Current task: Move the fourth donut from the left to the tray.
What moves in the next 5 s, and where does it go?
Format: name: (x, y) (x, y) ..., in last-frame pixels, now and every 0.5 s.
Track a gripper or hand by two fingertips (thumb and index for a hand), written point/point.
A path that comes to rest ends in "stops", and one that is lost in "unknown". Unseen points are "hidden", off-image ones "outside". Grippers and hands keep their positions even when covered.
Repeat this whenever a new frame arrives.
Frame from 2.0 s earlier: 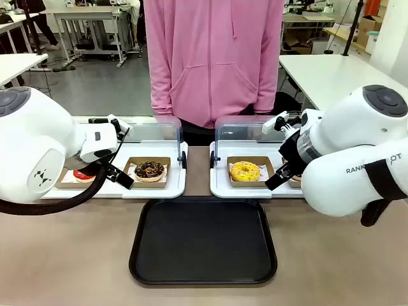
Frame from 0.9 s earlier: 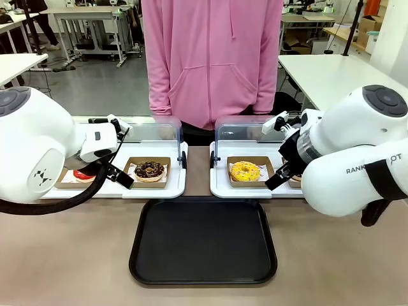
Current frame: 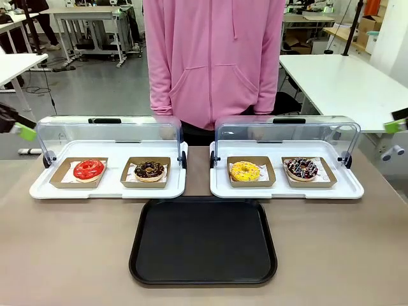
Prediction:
hand on the right: (252, 135)/(256, 144) (252, 135)/(257, 144) (251, 135)/(256, 144) (251, 135)/(256, 144) (251, 135)/(256, 144) (252, 135)/(256, 144) (252, 135)/(256, 144) (252, 135)/(256, 144) (252, 135)/(256, 144) (251, 135)/(256, 144) (286, 105)/(284, 116)
robot's left gripper: (39, 140)/(39, 130) outside/(10, 135) (12, 154)/(23, 139) stops
robot's right gripper: (390, 119)/(382, 129) outside outside outside stops

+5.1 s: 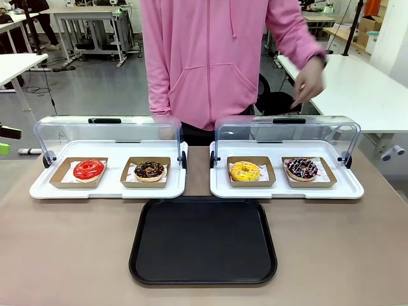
hand on the left: (173, 136)/(169, 145) (171, 136)/(166, 145) (160, 136)/(155, 145) (153, 136)/(148, 146) (160, 136)/(155, 146) (170, 136)/(166, 145) stops
hand on the right: (295, 98)/(291, 108) (316, 96)/(319, 117) (314, 104)/(318, 120) stops
robot's right gripper: outside outside outside outside outside (372, 128)/(377, 151) (340, 158)/(352, 185) (338, 160)/(349, 186) (332, 165)/(344, 190) (325, 167)/(335, 191) (325, 166)/(333, 190)

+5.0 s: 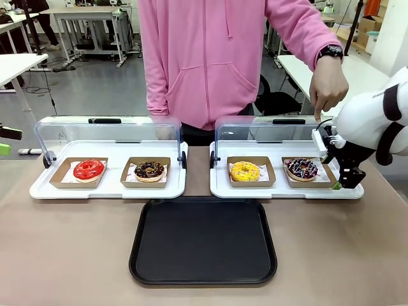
chocolate donut with white drizzle and pink sprinkles in a cardboard box: (308, 171) (308, 171) (308, 171) (307, 170) (306, 167) (305, 167) (305, 162) (302, 154) (269, 163) (242, 178) (225, 190)
hand on the right: (313, 106)/(317, 122) (313, 106)/(317, 122) (314, 106)/(317, 122) (314, 106)/(317, 122) (314, 106)/(317, 122) (309, 99)/(313, 113) (261, 127)/(266, 137) (250, 132)/(255, 142) stops
robot's right gripper: (325, 166)/(333, 190) (323, 165)/(331, 188) (323, 172)/(328, 188) (323, 177)/(327, 188) (324, 183)/(325, 184) (325, 182)/(325, 183) (327, 176)/(327, 176) (327, 169)/(327, 170) (293, 182)/(294, 183) (263, 199)/(263, 200) (265, 197)/(266, 198)

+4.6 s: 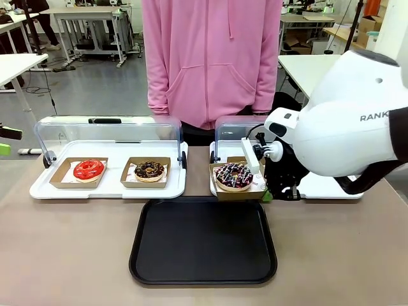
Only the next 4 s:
chocolate donut with white drizzle and pink sprinkles in a cardboard box: (238, 181) (222, 192) (205, 203) (191, 216) (189, 226) (188, 228) stops
robot's right gripper: (264, 199)/(264, 200) (262, 198)/(262, 199) (228, 217)/(228, 218) (215, 240)/(215, 240) (211, 249)/(211, 250) (211, 252)/(211, 253) (211, 246)/(212, 257) (214, 221)/(216, 250) (222, 204)/(226, 241)

